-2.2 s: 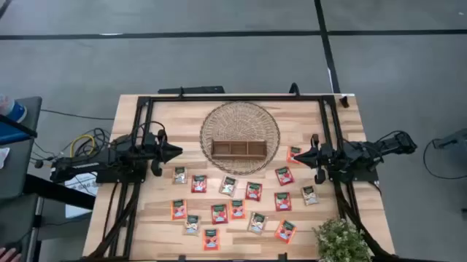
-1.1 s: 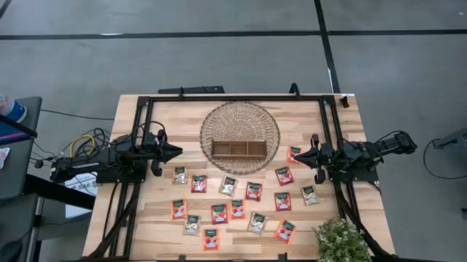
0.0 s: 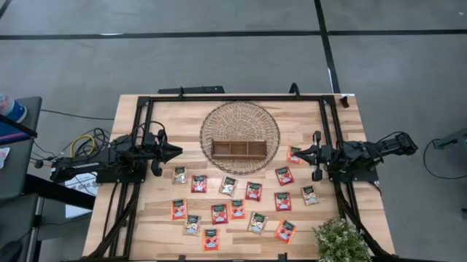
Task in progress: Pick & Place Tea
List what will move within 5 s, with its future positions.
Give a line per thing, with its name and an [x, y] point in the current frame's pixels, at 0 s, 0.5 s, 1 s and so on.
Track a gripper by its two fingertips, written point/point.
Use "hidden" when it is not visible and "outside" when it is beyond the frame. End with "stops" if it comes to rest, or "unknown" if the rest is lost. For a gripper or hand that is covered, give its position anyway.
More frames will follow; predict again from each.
robot's right gripper: [293, 154]/[293, 154] [293, 151]/[293, 151] [300, 139]/[300, 139] [306, 135]/[306, 135] [306, 144]/[306, 142] [297, 144]/[299, 133] [297, 151]/[298, 140] [294, 156]/[294, 145] [294, 156]/[294, 148] [293, 151]/[293, 151] [290, 145]/[290, 145]

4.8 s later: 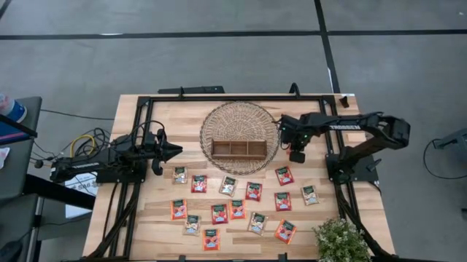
robot's right gripper: [292, 148]/[293, 148] [275, 136]/[275, 136] [256, 137]/[256, 137] [255, 139]/[255, 139] [257, 142]/[257, 142] [257, 141]/[257, 141] [259, 141]/[259, 141] [258, 143]/[258, 142] [258, 144]/[258, 139] [262, 133]/[262, 126] [279, 151]/[280, 143]

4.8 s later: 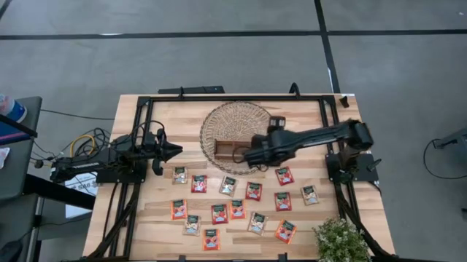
robot's right gripper: [272, 138]/[273, 131] [285, 161]/[287, 153] [293, 216]/[293, 209] [293, 225]/[293, 216] [292, 228]/[293, 220] [289, 228]/[291, 221] [287, 228]/[290, 221] [287, 226]/[290, 219] [289, 226]/[292, 219] [292, 223]/[293, 223] [294, 226]/[294, 226]

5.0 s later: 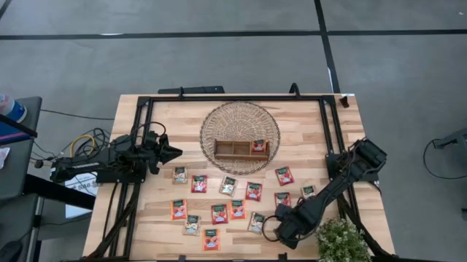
orange tea packet: hidden hidden [266, 142] [263, 143] [260, 144] [258, 146] stops
robot's right gripper: [294, 226]/[294, 226] [289, 202]/[289, 202] [269, 152]/[269, 152] [265, 132]/[265, 132] [262, 140]/[262, 140] [259, 142]/[259, 142] [258, 143]/[258, 143] [256, 145]/[256, 145] [257, 146]/[257, 146] [259, 148]/[258, 144] [264, 137]/[264, 132]

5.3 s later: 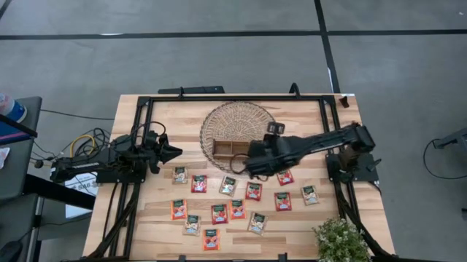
robot's left gripper: [183, 152]/[182, 153] [181, 150]/[181, 152] [178, 148]/[177, 150] [190, 161]/[190, 163] [174, 189]/[175, 191] [171, 200]/[172, 203] [176, 195]/[178, 202] stops
robot's right gripper: [265, 145]/[266, 140] [280, 175]/[282, 169] [290, 171]/[293, 166] [294, 160]/[296, 156] [296, 155]/[298, 151] stops

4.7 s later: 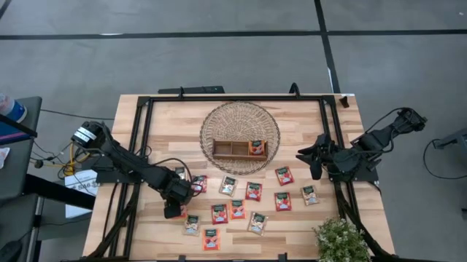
orange tea packet: [180, 209] [180, 209] [179, 208] [179, 208] [188, 199] [203, 184] [215, 172] hidden [239, 157] stops
robot's left gripper: [175, 198]/[176, 205] [178, 197]/[179, 205] [179, 198]/[180, 206] [179, 201]/[179, 201] [179, 199]/[179, 199] [192, 183]/[192, 183] [219, 161]/[219, 161] [236, 151]/[236, 151] [239, 146]/[239, 146] stops
robot's right gripper: [296, 156]/[298, 152] [296, 156]/[297, 152] [296, 156]/[297, 152] [296, 156]/[297, 152] [296, 156]/[297, 152] [294, 156]/[295, 152] [272, 160]/[274, 154] [254, 155]/[256, 147] [241, 151]/[242, 144] [238, 148]/[239, 145] [239, 147]/[239, 147]

